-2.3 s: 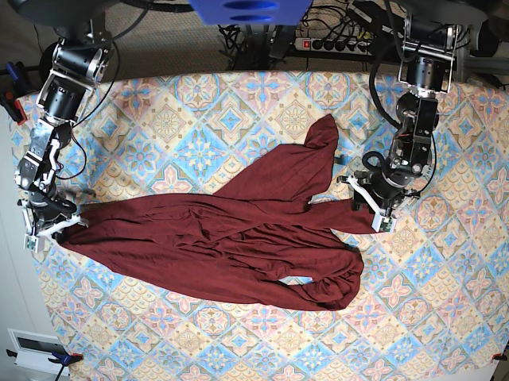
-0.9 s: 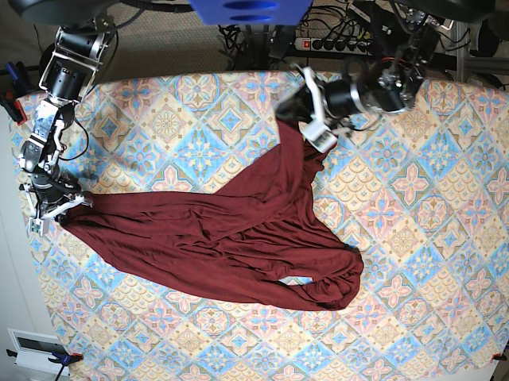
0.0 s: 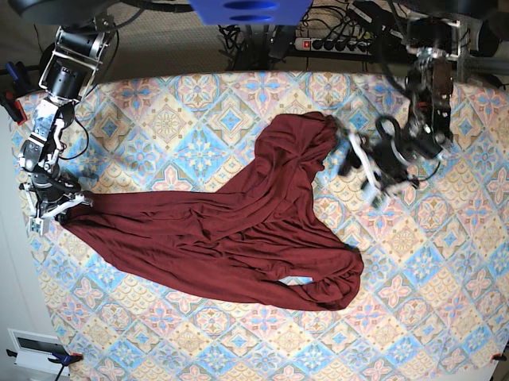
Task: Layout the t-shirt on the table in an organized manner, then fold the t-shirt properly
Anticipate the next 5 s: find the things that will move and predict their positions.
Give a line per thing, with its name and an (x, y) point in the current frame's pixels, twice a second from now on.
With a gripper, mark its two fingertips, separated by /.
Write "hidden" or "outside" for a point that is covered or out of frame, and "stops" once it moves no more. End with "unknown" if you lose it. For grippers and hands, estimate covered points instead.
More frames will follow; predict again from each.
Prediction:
dark red long-sleeved t-shirt: (237, 225) (237, 225) (233, 224) (229, 234) (229, 242) (229, 242) (228, 242) (230, 238) (238, 232) (248, 229) (249, 226)
robot's left gripper: (358, 188)/(339, 176) (347, 249)/(328, 243) (318, 287)/(317, 287) (363, 377)/(361, 377) (401, 302)/(383, 301) (365, 233)/(344, 228) (316, 222)/(315, 221) (408, 260)/(406, 259) (448, 213)/(446, 212) (437, 181)/(436, 180) (449, 169)/(437, 162)
robot's right gripper: (67, 215)/(65, 215) (67, 215)/(65, 215) (69, 207)/(68, 207) (64, 222)/(62, 221) (44, 206)/(43, 206) (49, 207)/(47, 206) (52, 215)/(50, 214) (52, 214)/(50, 214) (58, 197)/(57, 197) (70, 231)/(63, 230) (69, 224)/(63, 223)

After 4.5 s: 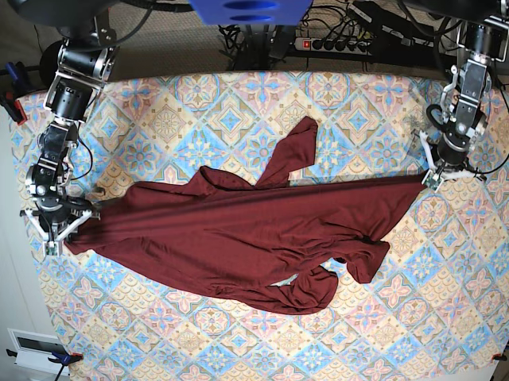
dark red long-sleeved t-shirt: (248, 229) (249, 226) (250, 224) (250, 224) (250, 224) (250, 224) (247, 221) (244, 217) stops
robot's left gripper: (437, 181)/(436, 180) (449, 169)/(437, 162) (450, 168)/(437, 162) (351, 151)/(335, 141) (305, 159)/(289, 147) (333, 127)/(332, 126) (420, 146)/(419, 145) (427, 127)/(426, 127) (403, 120)/(403, 119) (383, 123)/(381, 120) (407, 176)/(395, 162)
robot's right gripper: (70, 231)/(63, 230) (69, 224)/(63, 223) (70, 217)/(64, 216) (70, 216)/(64, 216) (70, 217)/(63, 216) (64, 222)/(58, 221) (60, 212)/(53, 212) (56, 205)/(50, 205) (64, 181)/(57, 182) (120, 175)/(113, 178) (122, 171)/(115, 174)

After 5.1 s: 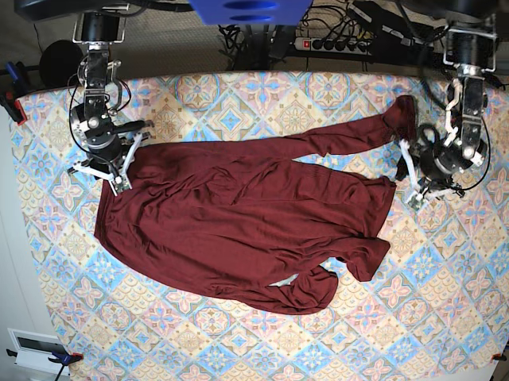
dark red long-sleeved t-shirt: (243, 215) (243, 215) (247, 213) (252, 209) (255, 205) (256, 203) (257, 201) (257, 201) (263, 203) (286, 212) (287, 213)
robot's left gripper: (409, 189)/(395, 178) (381, 207)/(367, 199) (403, 205)/(403, 205) (422, 171)/(422, 170) (434, 161)/(433, 160) (445, 157)/(444, 156) (442, 237)/(427, 232) (386, 253)/(371, 250) (411, 283)/(410, 283) (444, 285)/(431, 287) (444, 241)/(424, 238)
robot's right gripper: (121, 173)/(115, 175) (122, 172)/(115, 175) (124, 161)/(118, 164) (149, 148)/(143, 152) (120, 137)/(113, 140) (110, 123)/(104, 126) (111, 122)/(104, 125) (116, 128)/(109, 131) (127, 133)/(120, 137) (149, 129)/(143, 133) (147, 141)/(141, 145)

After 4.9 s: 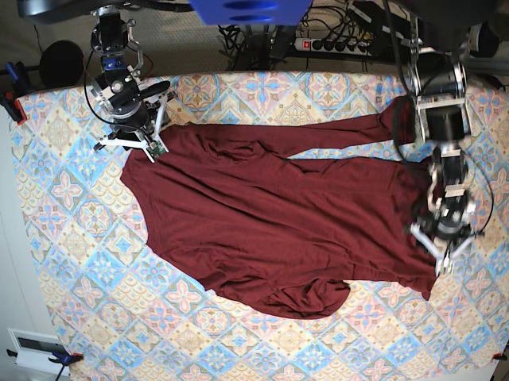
robot's left gripper: (445, 255)/(425, 254) (443, 191)/(424, 184) (442, 186)/(425, 174) (423, 187)/(422, 186) (440, 173)/(439, 173) (426, 197)/(410, 183) (451, 203)/(435, 189) (439, 186)/(425, 170) (428, 189)/(415, 172) (429, 203)/(417, 188) (421, 197)/(417, 192)

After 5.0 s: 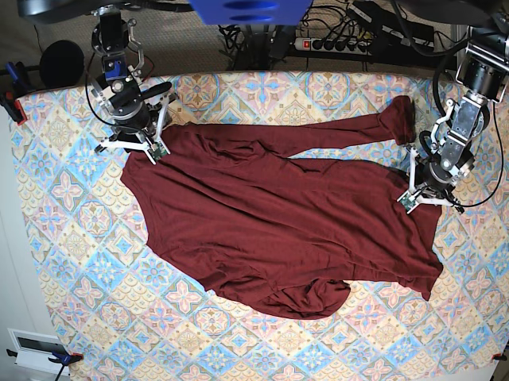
robot's left gripper: (421, 197)/(417, 192) (422, 191)/(421, 190) (452, 202)/(441, 196) (460, 200)/(444, 204) (451, 192)/(436, 197) (434, 195)/(433, 195) (435, 181)/(434, 181) (458, 181)/(442, 177) (453, 197)/(436, 193) (434, 192)/(419, 187) (427, 168)/(426, 168)
robot's right gripper: (149, 142)/(142, 146) (149, 142)/(143, 146) (159, 140)/(152, 145) stops

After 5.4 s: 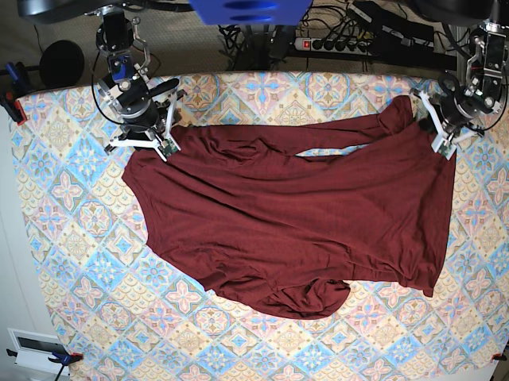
dark red long-sleeved t-shirt: (296, 209) (299, 206) (302, 206) (301, 206) (302, 205) (303, 205) (295, 203) (287, 201) stops
robot's left gripper: (422, 131)/(421, 130) (435, 123)/(434, 123) (449, 126)/(448, 125) (448, 125)/(446, 124) (458, 135)/(442, 133) (486, 152)/(473, 158) (465, 188)/(451, 194) (438, 199)/(423, 204) (413, 211)/(407, 212) (425, 239)/(424, 239) (446, 261)/(446, 261)
robot's right gripper: (159, 140)/(152, 144) (170, 138)/(163, 142) (136, 190)/(125, 193) (137, 176)/(123, 178) (143, 174)/(130, 176) (157, 173)/(147, 176) (117, 176)/(117, 176) (89, 191)/(88, 191) (88, 194)/(88, 194) (88, 193)/(88, 193) (87, 200)/(86, 200)

